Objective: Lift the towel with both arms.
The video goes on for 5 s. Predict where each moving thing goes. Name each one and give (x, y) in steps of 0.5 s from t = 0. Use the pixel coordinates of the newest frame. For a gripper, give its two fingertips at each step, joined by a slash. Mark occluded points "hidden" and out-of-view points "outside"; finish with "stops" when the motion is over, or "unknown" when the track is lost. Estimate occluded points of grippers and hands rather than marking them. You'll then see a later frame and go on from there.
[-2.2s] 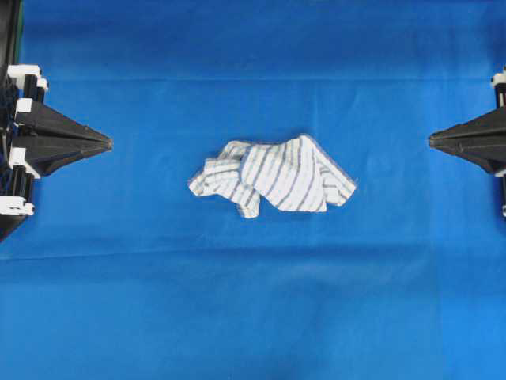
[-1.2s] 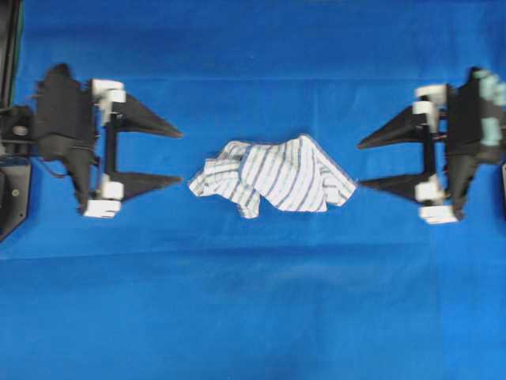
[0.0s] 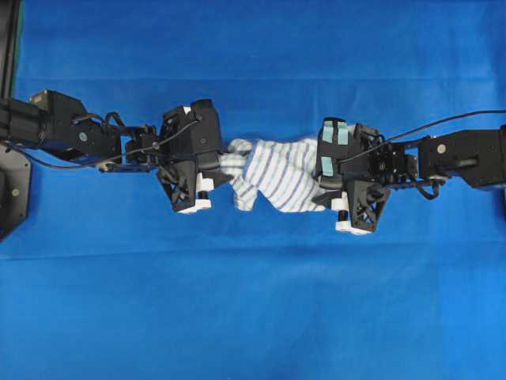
blue-striped white towel: (277, 175) (273, 174) (271, 142) (267, 89) (262, 55) (264, 46) (283, 157) stops
robot's left gripper: (232, 156)/(235, 182) (226, 167)/(227, 173) (223, 150)/(224, 157) (216, 105)/(216, 114) (206, 68)/(206, 78) (211, 32)/(214, 101) (201, 58)/(202, 135) (225, 125)/(221, 190) (248, 163)/(243, 218) (253, 176)/(249, 226) (245, 195)/(245, 201)
robot's right gripper: (315, 209)/(318, 170) (313, 196)/(315, 176) (313, 161)/(317, 139) (333, 96)/(338, 67) (339, 69)/(344, 37) (334, 85)/(346, 10) (335, 101)/(347, 30) (325, 164)/(332, 107) (318, 195)/(322, 145) (308, 210)/(312, 165) (308, 193)/(309, 176)

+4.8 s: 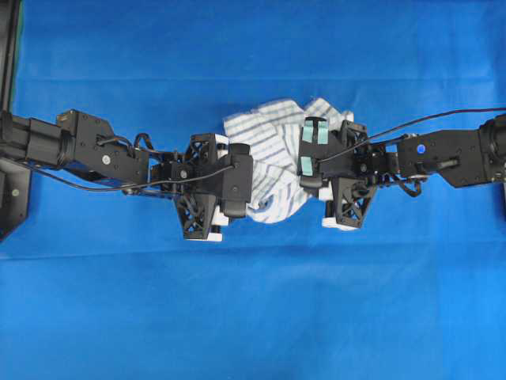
blue-striped white towel: (283, 158) (281, 152) (285, 152) (270, 97) (257, 73) (261, 121) (265, 150) stops
robot's left gripper: (251, 187)/(248, 216) (244, 189)/(243, 195) (244, 151)/(243, 158) (213, 106)/(213, 115) (188, 81)/(187, 91) (192, 50)/(188, 128) (207, 94)/(200, 169) (222, 142)/(216, 201) (220, 171)/(215, 221) (216, 178)/(213, 220) (212, 192)/(211, 197)
robot's right gripper: (307, 198)/(309, 172) (308, 189)/(310, 171) (302, 147)/(305, 126) (303, 88)/(307, 61) (307, 59)/(312, 27) (292, 88)/(304, 2) (296, 133)/(305, 64) (298, 185)/(306, 132) (290, 211)/(298, 166) (285, 217)/(295, 175) (289, 201)/(293, 187)

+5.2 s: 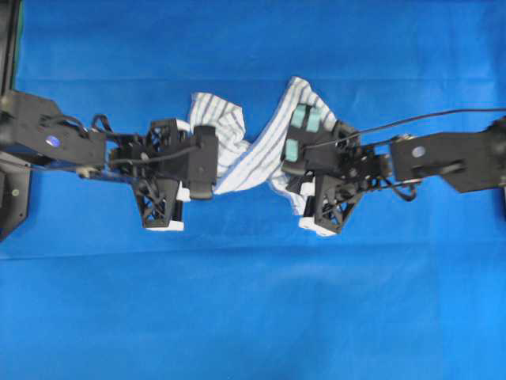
blue-striped white towel: (263, 148) (263, 153) (267, 99) (266, 86) (272, 134) (274, 144) (274, 144) (274, 145) (274, 146) (272, 146) (264, 139)
robot's left gripper: (212, 185)/(212, 190) (207, 142)/(207, 148) (191, 72)/(191, 81) (179, 41)/(180, 51) (176, 1)/(178, 88) (186, 60)/(185, 139) (221, 124)/(222, 186) (240, 172)/(239, 225) (244, 180)/(244, 228) (241, 202)/(241, 207) (220, 165)/(220, 170)
robot's right gripper: (288, 194)/(291, 179) (310, 137)/(315, 119) (342, 58)/(349, 33) (360, 40)/(366, 11) (348, 74)/outside (334, 112)/(351, 36) (318, 171)/(330, 115) (307, 200)/(317, 153) (304, 199)/(316, 156) (308, 181)/(312, 166) (314, 149)/(319, 133)

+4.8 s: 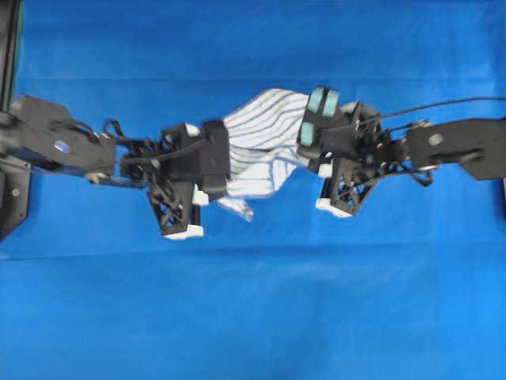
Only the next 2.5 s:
blue-striped white towel: (270, 144) (255, 131) (259, 103) (257, 85) (255, 132) (247, 145)
robot's left gripper: (230, 191)/(230, 195) (189, 127)/(189, 133) (144, 68)/(145, 75) (138, 43)/(138, 51) outside/(128, 81) (136, 57)/(140, 132)
robot's right gripper: (308, 173)/(313, 158) (338, 105)/(345, 86) (365, 51)/(373, 26) (377, 34)/(385, 6) (368, 60)/outside (350, 101)/(371, 29)

